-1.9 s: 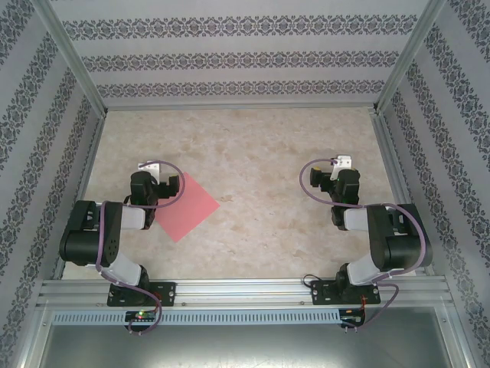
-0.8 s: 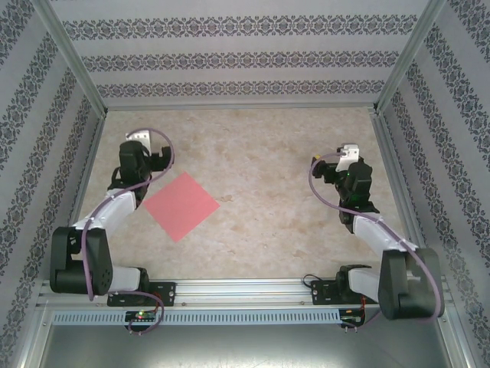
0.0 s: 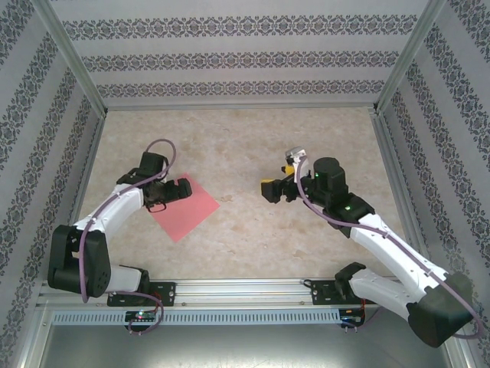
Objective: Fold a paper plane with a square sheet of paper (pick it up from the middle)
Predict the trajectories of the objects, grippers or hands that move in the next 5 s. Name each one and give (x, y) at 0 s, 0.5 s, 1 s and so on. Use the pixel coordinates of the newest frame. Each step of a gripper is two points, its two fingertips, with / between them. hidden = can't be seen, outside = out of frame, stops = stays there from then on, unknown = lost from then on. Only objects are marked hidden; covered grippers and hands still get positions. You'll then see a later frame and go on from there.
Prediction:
pink square paper sheet: (181, 205) (181, 205) (206, 198) (232, 194) (249, 194) stops
robot's left gripper: (161, 199)/(186, 192) (165, 214)/(190, 208) (180, 201)/(206, 200) (217, 195)/(241, 202) (232, 193)/(255, 203) (226, 184)/(250, 193) (195, 199)/(219, 203) (190, 196)/(214, 196) stops
robot's right gripper: (261, 182)/(282, 170) (248, 187)/(268, 174) (256, 184)/(277, 171) (282, 181)/(305, 174) (282, 192)/(305, 188) (277, 197)/(300, 195) (256, 194)/(281, 192) (239, 191)/(265, 189) (239, 193)/(262, 191) stops

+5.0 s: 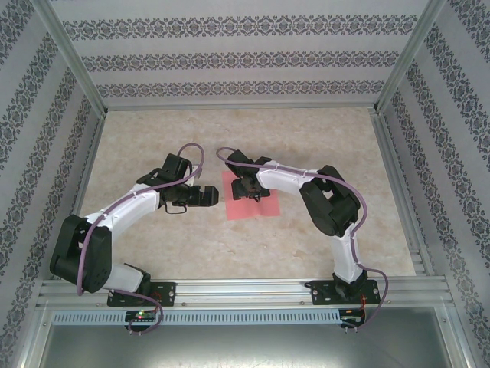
pink square paper sheet: (250, 194) (250, 192) (244, 186) (237, 183) (244, 195) (249, 200) (252, 201) (256, 202) (260, 205) (263, 205) (266, 205)
robot's left gripper: (192, 199)/(215, 199) (193, 200)/(216, 200) (192, 199)/(215, 197) (192, 184)/(214, 179) (218, 194)/(229, 189) (235, 204)/(240, 202) (240, 205)/(244, 204) (243, 205)/(248, 204) (248, 204)/(253, 202) (253, 200)/(258, 199) (253, 197)/(259, 195)
robot's right gripper: (242, 194)/(261, 192) (247, 193)/(258, 191) (242, 183)/(249, 183) (238, 180)/(243, 182) (247, 195)/(252, 197) (249, 198)/(254, 201) (252, 201)/(259, 204) (261, 197)/(271, 199) (263, 202)/(274, 203) (267, 204)/(278, 204) (271, 204)/(281, 204)

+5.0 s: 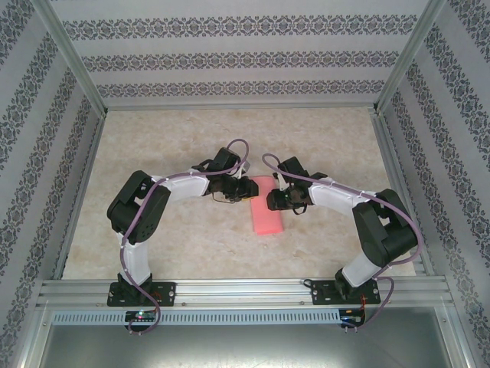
robot's left gripper: (253, 197)/(259, 195) (253, 195)/(259, 193) (253, 194)/(259, 193) (253, 194)/(258, 193) (253, 194)/(258, 193) (253, 194)/(258, 193) (249, 195)/(255, 193) (243, 200)/(252, 198) (243, 200)/(252, 198) (240, 198)/(255, 196) (237, 200)/(255, 198)

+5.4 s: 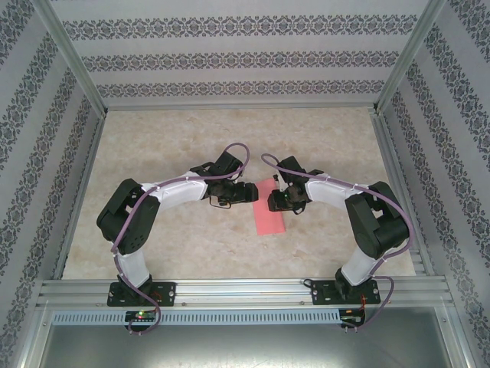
robot's left gripper: (237, 201)/(255, 199) (237, 202)/(254, 200) (244, 201)/(253, 200) (255, 204)/(259, 203) (256, 207)/(259, 206) stops
robot's right gripper: (272, 207)/(282, 207) (272, 208)/(282, 207) (272, 208)/(282, 207) (272, 208)/(282, 207) (272, 208)/(282, 207) (272, 207)/(282, 207) (275, 200)/(284, 200) (272, 202)/(274, 203) (275, 204)/(276, 205) (273, 196)/(273, 196) (274, 196)/(274, 196)

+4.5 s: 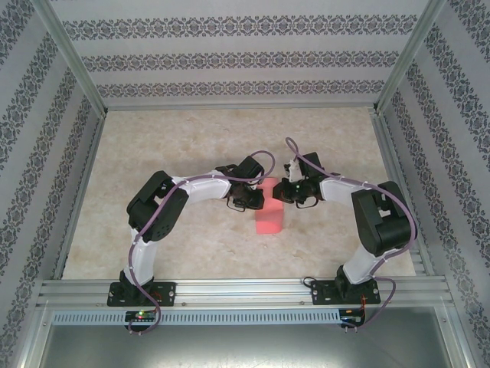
robot's right gripper: (273, 196)/(273, 196) (274, 196)/(274, 196) (281, 191)/(281, 191) (272, 188)/(272, 188) (275, 186)/(275, 186) (281, 182)/(281, 182) (274, 180)/(274, 180) (278, 180)/(278, 180) (284, 172)/(284, 172) (276, 205)/(276, 205) (276, 211)/(276, 211)

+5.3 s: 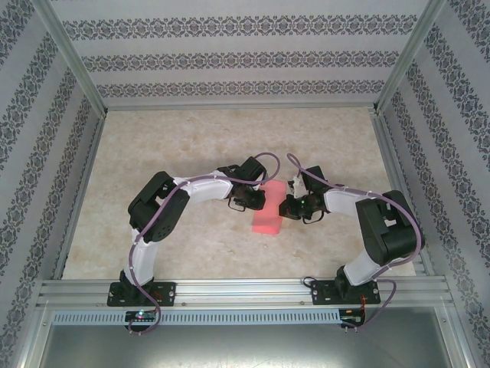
robot's right gripper: (279, 214)/(279, 214) (280, 217)/(280, 217) (269, 215)/(269, 215) (273, 220)/(273, 220) (281, 228)/(281, 228) (273, 227)/(273, 227) (276, 234)/(276, 234) (284, 240)/(284, 240) (274, 225)/(274, 225) (276, 231)/(276, 231) (285, 234)/(285, 234)

